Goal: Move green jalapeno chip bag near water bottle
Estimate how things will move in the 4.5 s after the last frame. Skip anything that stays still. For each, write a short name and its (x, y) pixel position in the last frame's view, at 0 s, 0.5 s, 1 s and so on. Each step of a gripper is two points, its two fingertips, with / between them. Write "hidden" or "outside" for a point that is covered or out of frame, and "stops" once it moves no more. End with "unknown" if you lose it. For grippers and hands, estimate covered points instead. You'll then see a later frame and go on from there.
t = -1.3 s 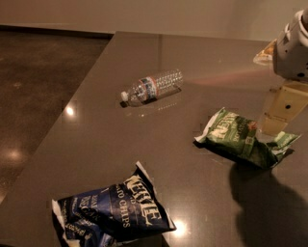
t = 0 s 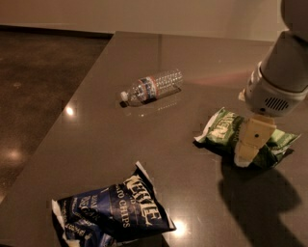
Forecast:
green jalapeno chip bag: (244, 140) (244, 140) (241, 134) (236, 125) (231, 116) (222, 104) (215, 97) (210, 95) (208, 97) (207, 98)
robot gripper: (241, 164)/(240, 98) (236, 166)/(239, 111) (231, 156)/(235, 116) (226, 140)/(230, 115) (221, 123)/(224, 115) (211, 110)/(215, 102) (204, 103)/(208, 96) (199, 101)/(203, 93) (196, 101)/(201, 91) (194, 102)/(200, 88)

